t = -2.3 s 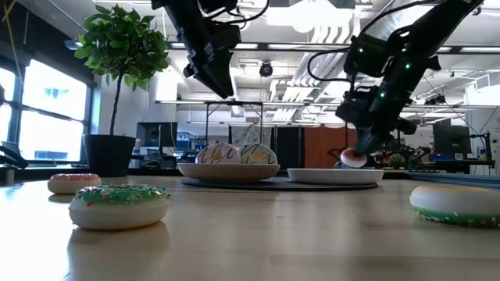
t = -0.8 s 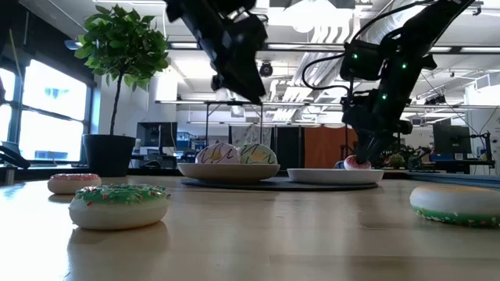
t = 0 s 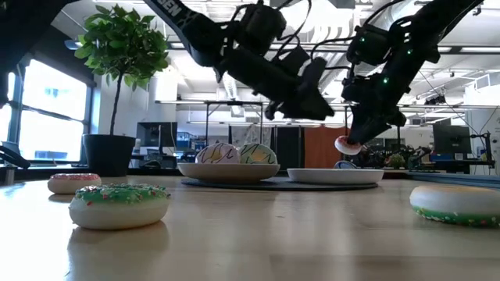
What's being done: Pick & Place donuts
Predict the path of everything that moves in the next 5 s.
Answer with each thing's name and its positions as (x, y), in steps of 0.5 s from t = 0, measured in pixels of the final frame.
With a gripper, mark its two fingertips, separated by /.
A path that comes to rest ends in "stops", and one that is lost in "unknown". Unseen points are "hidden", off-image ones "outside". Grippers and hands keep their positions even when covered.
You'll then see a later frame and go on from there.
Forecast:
pink sprinkled donut: (348, 145) (328, 167) (328, 167) (328, 167) (328, 167) (329, 168) hidden hidden hidden hidden hidden
green sprinkled donut: (460, 205) (460, 205) (460, 205) (460, 205) (460, 205) (460, 205) (460, 205) (460, 205) (460, 205) (448, 204) (408, 183)
robot's left gripper: (324, 120)/(332, 116) (337, 138)/(346, 136) (322, 140)/(330, 139) (242, 75)/(245, 74) (183, 58)/(187, 58) (177, 62)/(180, 62) (177, 61)/(180, 62) (165, 41)/(167, 39) (170, 78)/(172, 74) (172, 83)/(173, 79) (171, 83)/(173, 79)
robot's right gripper: (350, 144)/(356, 146) (344, 140)/(348, 143) (348, 142)/(352, 145) (344, 139)/(344, 140) (323, 148)/(323, 148) (317, 159)/(317, 159) (317, 119)/(317, 119) (337, 86)/(337, 86) (412, 115)/(392, 127) (448, 187)/(417, 197) (414, 198)/(413, 199)

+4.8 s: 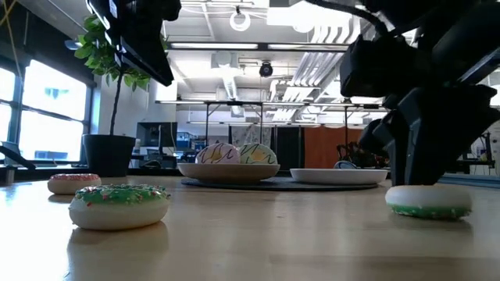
green sprinkled donut: (429, 202) (376, 155) (362, 156) (349, 157) (345, 160) (343, 164) (342, 167) (341, 169) (326, 169) stops
white plate: (338, 176) (338, 176) (338, 176) (338, 176) (338, 176) (338, 176) (338, 176) (338, 176) (330, 176) stops
robot's left gripper: (171, 83)/(173, 79) (172, 83)/(173, 79) (173, 82)/(175, 78) (173, 82)/(175, 78) (173, 82)/(175, 78) (172, 82)/(174, 79) (172, 82)/(174, 79) (171, 83)/(172, 79) (171, 82)/(172, 79) (171, 82)/(172, 78) (153, 85)/(152, 79)
robot's right gripper: (408, 194)/(398, 198) (367, 153)/(367, 154) (347, 84)/(348, 84) (347, 149)/(347, 149) (345, 159)/(348, 155) (331, 150)/(335, 147) (329, 147)/(333, 144) (357, 157)/(357, 156) (340, 167)/(340, 167) (342, 161)/(342, 161) (319, 131)/(319, 132)

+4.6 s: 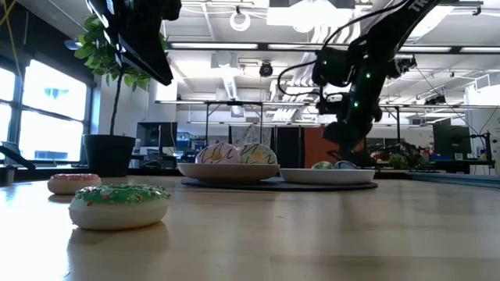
pink sprinkled donut: (74, 184) (74, 184) (74, 184) (74, 184) (74, 185) (125, 160) (241, 125) (299, 139) (300, 157) (304, 158) (309, 162)
robot's left gripper: (171, 82)/(172, 78) (140, 90)/(138, 84) (105, 137)/(102, 132) (92, 163)/(91, 161) (85, 170)/(83, 169) (95, 183)/(95, 183) (260, 111)/(260, 111) (310, 140)/(311, 140) (301, 155)/(308, 152) (303, 164)/(313, 159) (303, 157)/(313, 152)
robot's right gripper: (344, 156)/(344, 156) (310, 119)/(310, 120) (288, 86)/(286, 88) (288, 86)/(285, 90) (291, 90)/(288, 93) (303, 97)/(300, 99) (383, 98)/(381, 103) (406, 99)/(405, 102) (403, 98)/(403, 101) (392, 93)/(393, 97) (392, 93)/(392, 97)

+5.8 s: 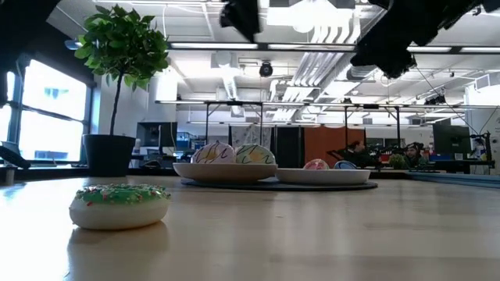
green sprinkled donut: (120, 207) (120, 207) (120, 207) (118, 208) (123, 205) (235, 121) (322, 134) (344, 158) hidden hidden hidden
robot's left gripper: (256, 46)/(260, 36) (217, 14)/(221, 6) (193, 58)/(196, 50) (172, 58)/(172, 47) (167, 38)/(166, 21) (168, 36)/(168, 20) (169, 38)/(170, 23) (175, 35)/(177, 22) (175, 35)/(177, 21) (151, 34)/(155, 24) (130, 58)/(127, 47)
robot's right gripper: (357, 50)/(352, 63) (318, 77)/(315, 90) (217, 96)/(221, 111) (126, 156)/(140, 173) (124, 207)/(131, 211) (233, 116)/(233, 116) (326, 134)/(326, 134) (342, 155)/(344, 155) (340, 151)/(345, 152) (351, 63)/(353, 67) (383, 46)/(381, 51)

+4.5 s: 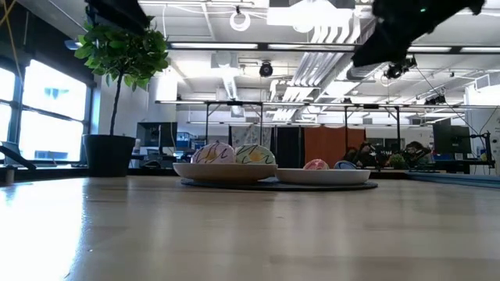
robot's left gripper: (151, 34)/(155, 24) (130, 58)/(127, 47) (121, 50)/(114, 39) (124, 66)/(116, 56) (127, 70)/(120, 62) stops
robot's right gripper: (351, 63)/(353, 67) (383, 46)/(381, 51) (386, 36)/(384, 42) (383, 49)/(378, 54) (380, 65)/(376, 71) (380, 67)/(376, 72) (378, 76)/(375, 81) (378, 80)/(376, 85) stops

